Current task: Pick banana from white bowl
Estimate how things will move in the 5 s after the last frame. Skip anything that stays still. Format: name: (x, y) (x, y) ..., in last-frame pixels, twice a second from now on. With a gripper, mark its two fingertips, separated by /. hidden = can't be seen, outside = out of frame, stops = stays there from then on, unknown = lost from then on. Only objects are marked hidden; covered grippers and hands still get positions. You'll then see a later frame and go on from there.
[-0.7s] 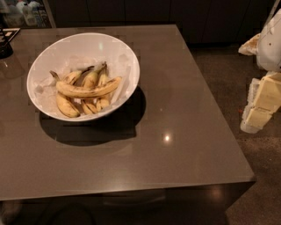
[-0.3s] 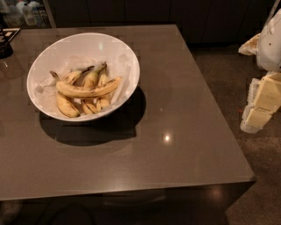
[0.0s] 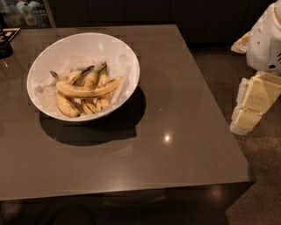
robot gripper: (238, 132)/(232, 48) (195, 133)/(194, 49) (166, 133)/(167, 51) (146, 131)/(146, 52) (126, 130)/(126, 54) (117, 125)/(117, 50) (102, 117)/(103, 47) (94, 112)/(95, 47) (89, 108)/(90, 51) (87, 105)/(88, 55) (89, 104)/(89, 60)

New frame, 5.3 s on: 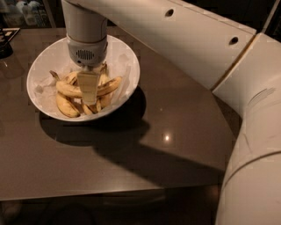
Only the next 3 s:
long spotted yellow banana: (86, 90) (86, 90) (87, 89) (87, 88) (88, 87) (86, 80) (85, 76)
robot gripper: (89, 104)/(90, 62) (87, 104)/(88, 68) (87, 103)/(88, 73) (88, 101)/(88, 78) (88, 99)/(89, 83) (86, 93)/(87, 76) (83, 91)/(85, 73)

